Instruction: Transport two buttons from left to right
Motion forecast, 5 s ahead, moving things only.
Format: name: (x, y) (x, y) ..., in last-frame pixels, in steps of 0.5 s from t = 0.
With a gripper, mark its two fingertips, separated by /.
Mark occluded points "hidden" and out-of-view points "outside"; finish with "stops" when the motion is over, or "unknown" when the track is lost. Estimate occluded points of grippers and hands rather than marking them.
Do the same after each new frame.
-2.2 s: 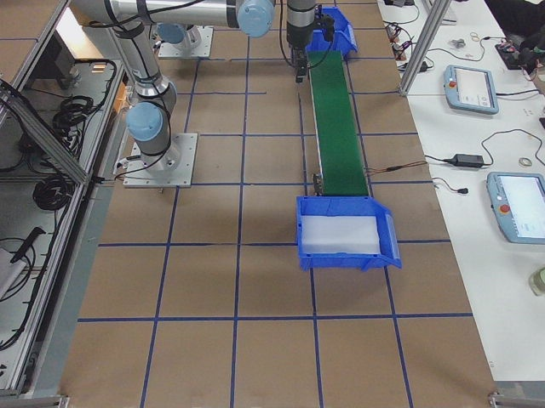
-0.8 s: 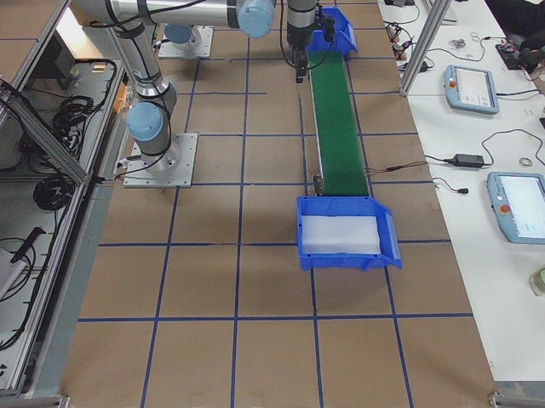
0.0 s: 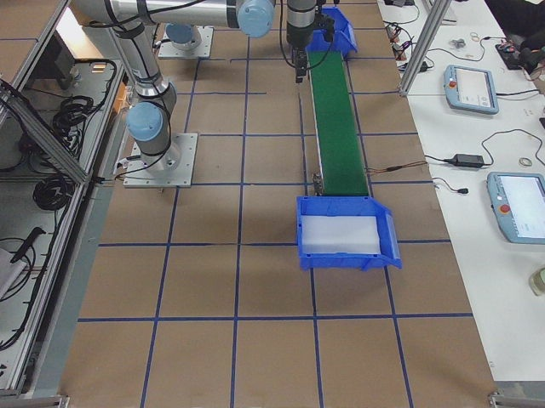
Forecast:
robot's left gripper: (313, 21)/(314, 30) (311, 25)/(311, 32) (313, 21)/(313, 26) (319, 0)/(320, 5) (321, 16)/(322, 22) (322, 35)/(322, 40) (323, 39)/(323, 45) (323, 36)/(323, 44) (315, 11)/(314, 23) outside/(291, 1) outside/(285, 1)

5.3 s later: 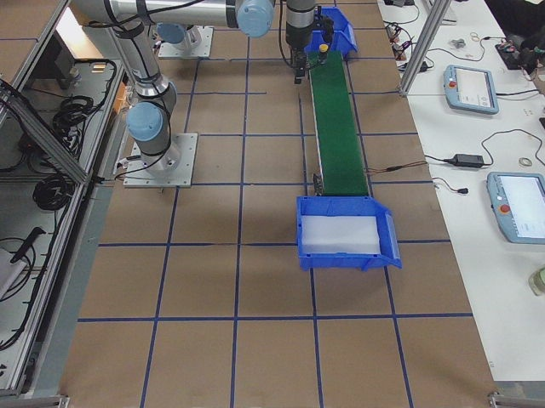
yellow push button: (323, 54) (323, 56) (323, 58) (324, 60) (324, 62) (324, 64) (324, 66) (324, 68) (325, 70) stops
robot's left gripper: outside/(284, 2) outside/(284, 2) outside/(288, 0) outside outside/(318, 7) (323, 15)/(324, 24) (323, 22)/(324, 31) (325, 25)/(325, 31) (326, 25)/(326, 29) outside/(321, 4) outside

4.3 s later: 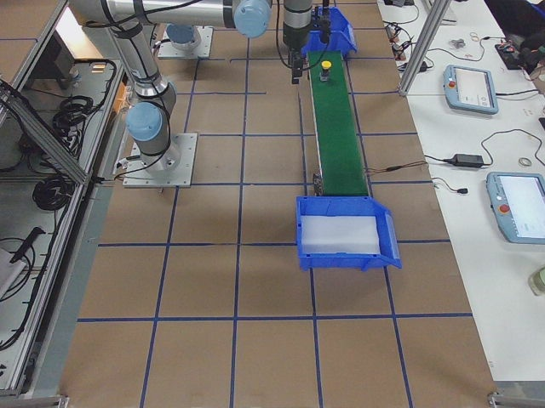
yellow push button: (325, 71) (326, 73) (326, 75) (326, 77) (326, 79) (327, 81) (327, 82) (327, 84) (328, 86) stops
robot's left gripper: (325, 11)/(325, 15) outside outside outside (307, 10)/(307, 14) (324, 25)/(324, 29) (321, 39)/(322, 43) (320, 44)/(321, 48) (321, 42)/(321, 49) (314, 14)/(314, 25) outside/(287, 6)

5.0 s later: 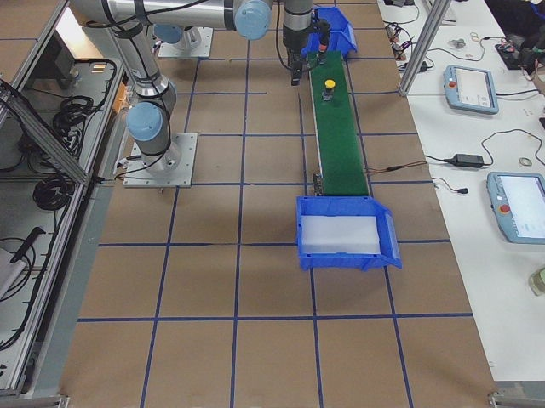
yellow push button: (329, 90) (329, 93) (329, 95) (330, 97) (330, 99) (330, 101) (330, 104) (331, 106) (331, 109) (332, 111) (332, 115)
red push button: (322, 54) (322, 56) (323, 58) (323, 59) (323, 62) (324, 64) (324, 65) (324, 67) (324, 70) (325, 72) (325, 74)
robot's left gripper: outside/(286, 6) outside/(282, 1) outside outside outside outside/(282, 2) stops

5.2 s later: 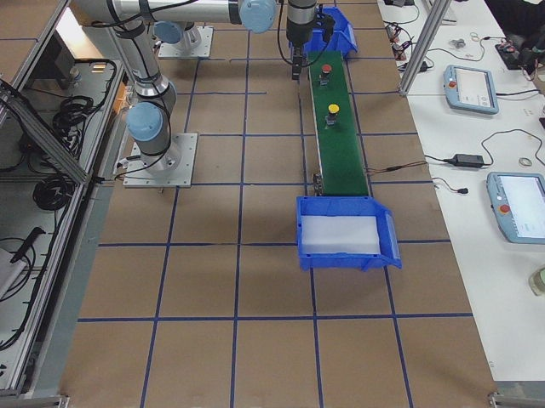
yellow push button: (332, 116) (332, 117) (333, 119) (333, 122) (333, 125) (334, 127) (334, 129) (334, 131) (339, 145) (345, 160) (342, 185)
robot's right gripper: (296, 61)/(295, 79) (295, 64)/(294, 82) (302, 72)/(303, 90) (325, 96)/(328, 114) (336, 115)/(340, 132) (337, 115)/(341, 133) (336, 117)/(340, 135) (335, 121)/(339, 137) (339, 132)/(341, 139) (349, 155)/(351, 164) (341, 198)/(343, 208)

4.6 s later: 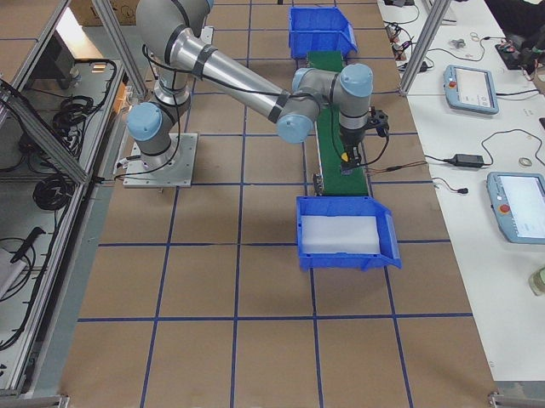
yellow push button: (347, 163) (341, 191) (335, 220) (331, 240) stops
red push button: hidden hidden hidden (330, 103) (330, 105) (331, 108) (331, 111) (332, 114) hidden hidden hidden
robot's right gripper: (349, 164)/(352, 172) (338, 206)/(340, 216) (336, 227)/(337, 238) (335, 233)/(336, 243) (334, 226)/(337, 247) (328, 201)/(331, 227) (314, 150)/(318, 171) (322, 117)/(323, 137) (322, 125)/(327, 145) (323, 130)/(327, 150) (326, 129)/(329, 149)

